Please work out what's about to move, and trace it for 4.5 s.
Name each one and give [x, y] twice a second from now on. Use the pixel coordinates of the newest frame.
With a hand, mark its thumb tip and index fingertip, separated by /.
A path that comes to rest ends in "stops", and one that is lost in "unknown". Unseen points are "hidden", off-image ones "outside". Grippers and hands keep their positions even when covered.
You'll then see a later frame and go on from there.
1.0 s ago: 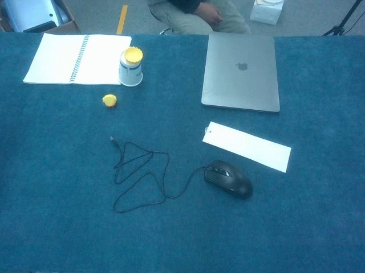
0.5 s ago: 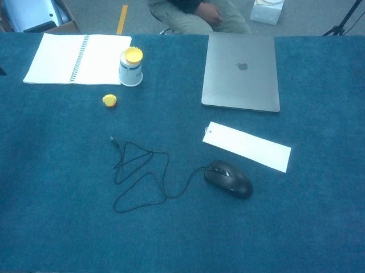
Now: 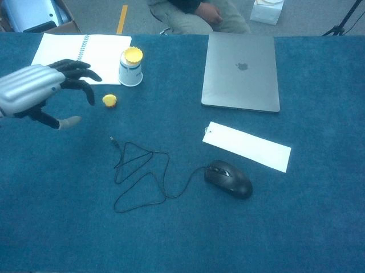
black USB plug of the mouse cable: [115, 142] [115, 142] [115, 142] [115, 142] [114, 142] [111, 144] [107, 144] [95, 124] [73, 89] [64, 81]
five-fingered robot hand: [80, 119]/[92, 104] [112, 137]/[125, 124] [112, 144]/[124, 134] [114, 148]/[124, 140] [111, 147]/[119, 140] [111, 148]/[114, 143] [109, 148]/[111, 143] [97, 128]/[98, 122] [76, 94]/[76, 86] [70, 86]/[68, 78]
human hand: [220, 13]/[221, 20] [220, 13]/[221, 20] outside [224, 7]/[227, 11] [220, 8]/[223, 12] [218, 10]/[222, 14] [218, 10]/[222, 15] [217, 11]/[221, 15] [217, 10]/[222, 13] [218, 7]/[225, 9]

